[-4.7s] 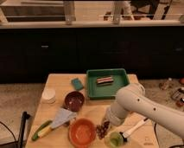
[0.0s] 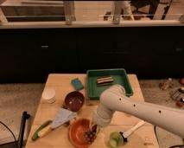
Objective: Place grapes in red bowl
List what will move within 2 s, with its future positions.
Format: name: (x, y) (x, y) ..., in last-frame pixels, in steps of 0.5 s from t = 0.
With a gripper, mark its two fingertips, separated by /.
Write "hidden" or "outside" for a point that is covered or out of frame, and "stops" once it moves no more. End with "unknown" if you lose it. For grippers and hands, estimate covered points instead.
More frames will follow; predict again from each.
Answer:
bunch of purple grapes: (91, 135) (87, 133) (81, 132) (79, 131) (82, 131)
robot's right gripper: (95, 131)/(93, 130) (91, 129)/(90, 128) (85, 128)/(84, 127) (88, 132)/(77, 122) (92, 132)/(75, 117)

